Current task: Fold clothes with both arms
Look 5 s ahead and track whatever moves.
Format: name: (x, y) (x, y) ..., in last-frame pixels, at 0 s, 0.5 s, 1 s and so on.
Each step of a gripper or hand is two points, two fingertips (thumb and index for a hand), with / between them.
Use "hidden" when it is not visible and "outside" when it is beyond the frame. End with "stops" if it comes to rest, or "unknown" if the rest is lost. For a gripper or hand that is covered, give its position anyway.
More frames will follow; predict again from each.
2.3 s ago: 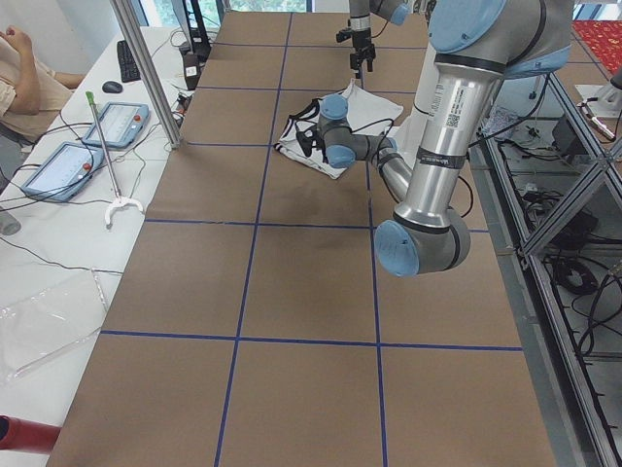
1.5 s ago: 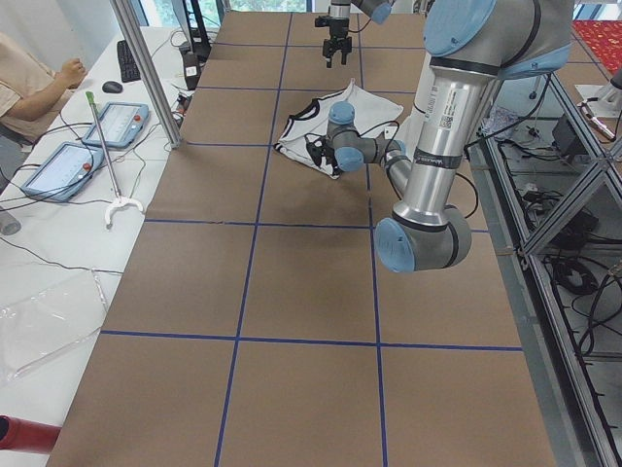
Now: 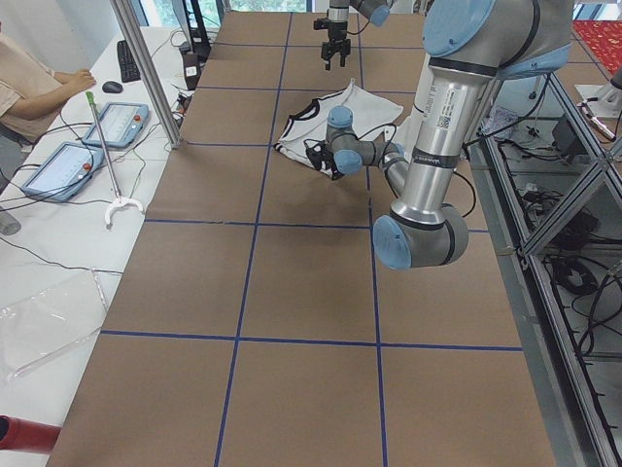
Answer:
white shirt with black trim: (338, 128) (338, 128) (337, 128) (335, 129) (320, 137) (304, 145) (294, 147) (284, 149) stops
robot's left gripper: (334, 179)/(327, 170) (339, 179)/(332, 171) (338, 174)/(338, 174) (328, 173)/(328, 173) (290, 175)/(289, 174) (242, 170)/(242, 170) (219, 166)/(219, 165) (214, 164)/(214, 164) (223, 175)/(220, 166) (230, 180)/(228, 171) (231, 181)/(230, 172)
robot's right gripper: (329, 71)/(343, 68) (328, 72)/(341, 69) (327, 72)/(341, 69) (327, 74)/(340, 70) (327, 75)/(341, 71) (324, 79)/(338, 75) (321, 80)/(335, 76) (313, 87)/(327, 84) (313, 103)/(325, 99) (324, 120)/(330, 110) (327, 131)/(325, 116)

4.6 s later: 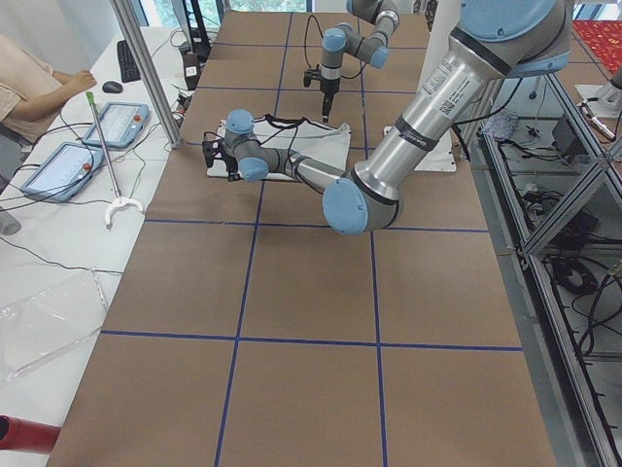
robot's right gripper: (326, 123)/(329, 111) (328, 132)/(325, 117) (332, 134)/(326, 117) (336, 136)/(330, 120) (338, 136)/(332, 119) (343, 118)/(337, 101) (346, 111)/(339, 95) (337, 121)/(330, 105) (328, 131)/(322, 114) (319, 125)/(313, 109) (313, 109)/(307, 93)

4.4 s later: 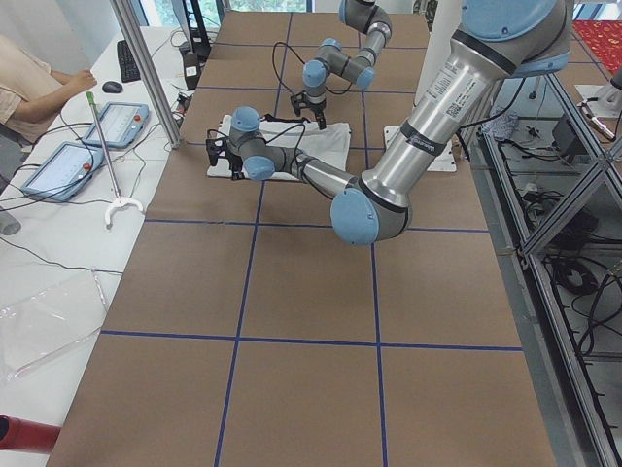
person's hand: (88, 73)/(96, 80) (88, 73)/(96, 80) (88, 73)/(96, 80) (88, 73)/(96, 79) (83, 69)/(90, 75) (77, 65)/(85, 71) (73, 61)/(81, 67) outside outside outside outside
robot's right gripper: (322, 129)/(316, 112) (314, 111)/(308, 95) (311, 109)/(307, 93) (318, 122)/(324, 108) (329, 131)/(340, 122) (333, 134)/(346, 126) (334, 134)/(347, 126) (335, 135)/(347, 127) (336, 135)/(345, 130) (339, 133)/(340, 132) (338, 128)/(339, 127)

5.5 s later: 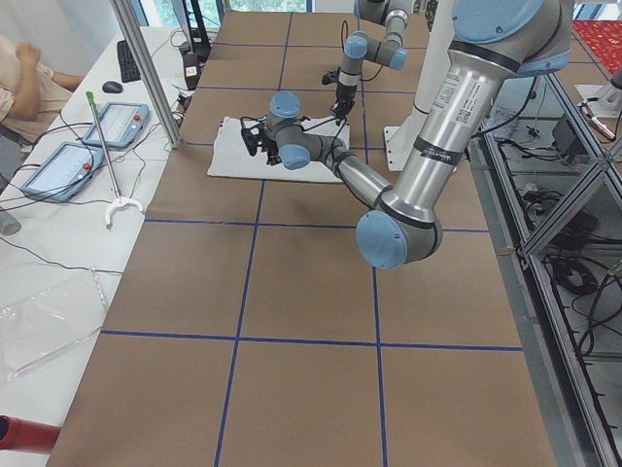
white shirt with black trim: (281, 150) (281, 149) (282, 148) (282, 148) (282, 148) (282, 148) (283, 147) (285, 146) (296, 144) (302, 144) (294, 146)
robot's left gripper: (270, 163)/(265, 152) (316, 165)/(309, 154) (340, 172)/(332, 163) (348, 177)/(340, 168) (350, 179)/(342, 170) (351, 179)/(344, 171) (349, 175)/(349, 174) (353, 163)/(352, 163) (369, 135)/(369, 135) (357, 124)/(357, 124) (324, 127)/(324, 126)
robot's right gripper: (339, 126)/(340, 125) (339, 123)/(340, 123) (340, 123)/(341, 122) (340, 123)/(341, 122) (340, 123)/(341, 122) (340, 123)/(341, 122) (340, 122)/(341, 122) (341, 121)/(342, 120) (354, 108)/(355, 108) (341, 92)/(342, 92) (316, 97)/(317, 97)

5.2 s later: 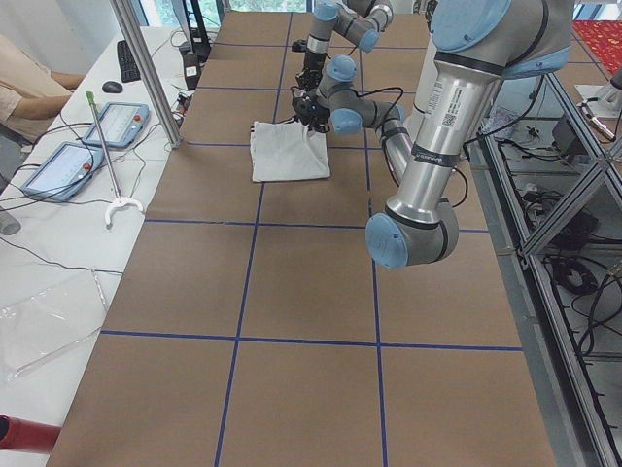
robot's left gripper: (311, 129)/(311, 129) (291, 136)/(290, 136) (274, 149)/(274, 149) (273, 152)/(272, 152) (260, 164)/(259, 160) (238, 176)/(234, 163) (228, 191)/(228, 169) (211, 224)/(223, 201) (199, 271)/(219, 247) (203, 292)/(223, 266) (204, 291)/(225, 266)
robot's right gripper: (306, 100)/(308, 99) (289, 106)/(290, 106) (276, 114)/(278, 114) (268, 118)/(269, 118) (259, 119)/(267, 117) (240, 105)/(255, 101) (245, 90)/(254, 82) (266, 58)/(269, 50) (284, 32)/(284, 25) (291, 28)/(290, 21) (288, 24)/(286, 14)

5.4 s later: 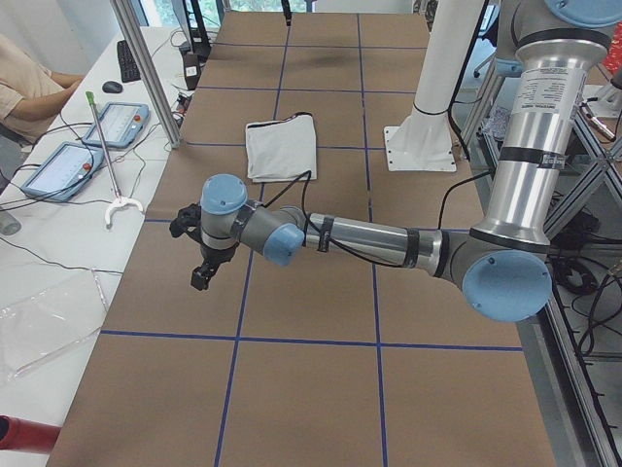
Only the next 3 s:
person's hand: outside outside outside outside (57, 60)/(65, 65) (28, 41)/(34, 39) (3, 24)/(7, 17)

